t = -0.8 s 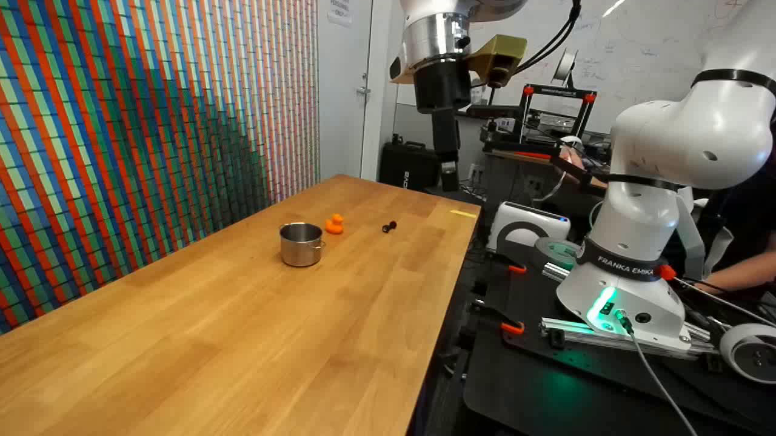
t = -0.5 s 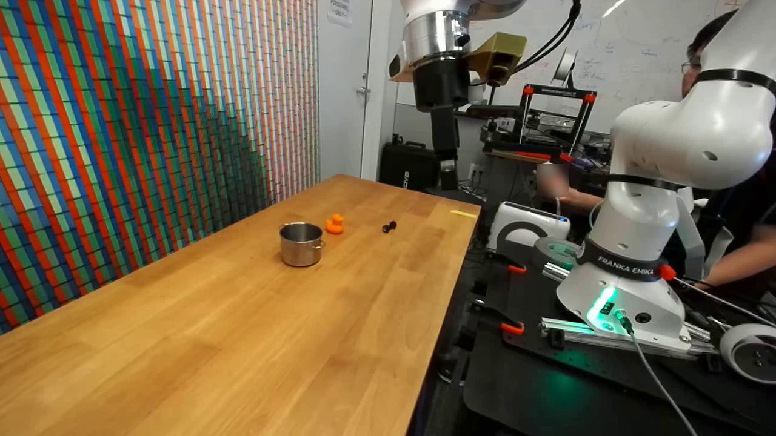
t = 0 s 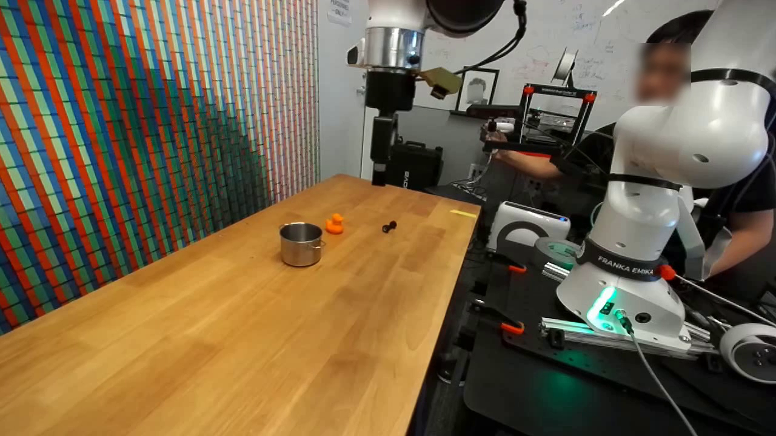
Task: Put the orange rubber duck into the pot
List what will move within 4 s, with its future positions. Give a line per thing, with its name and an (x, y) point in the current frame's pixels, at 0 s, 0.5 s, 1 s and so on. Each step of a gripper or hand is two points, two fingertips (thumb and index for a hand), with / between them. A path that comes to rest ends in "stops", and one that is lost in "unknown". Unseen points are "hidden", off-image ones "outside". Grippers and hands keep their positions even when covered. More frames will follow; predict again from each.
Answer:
orange rubber duck: (335, 224) (335, 224) (335, 224) (335, 224) (335, 224) (335, 224) (331, 227) (323, 232) (314, 237)
operator's hand: (492, 131)/(484, 137) (478, 143)/(469, 148) (479, 157)/(469, 162) (481, 171)/(471, 176) (481, 179)/(472, 185) (483, 172)/(473, 178) (485, 163)/(475, 169) (486, 159)/(476, 162) (488, 154)/(477, 156)
gripper: (386, 174)/(381, 186) (324, 158)/(317, 177) (326, 179)/(318, 198) (331, 203)/(319, 221) (342, 217)/(330, 235) (341, 227)/(334, 236) (333, 223)/(326, 231) (303, 200)/(295, 207) (314, 216)/(306, 223)

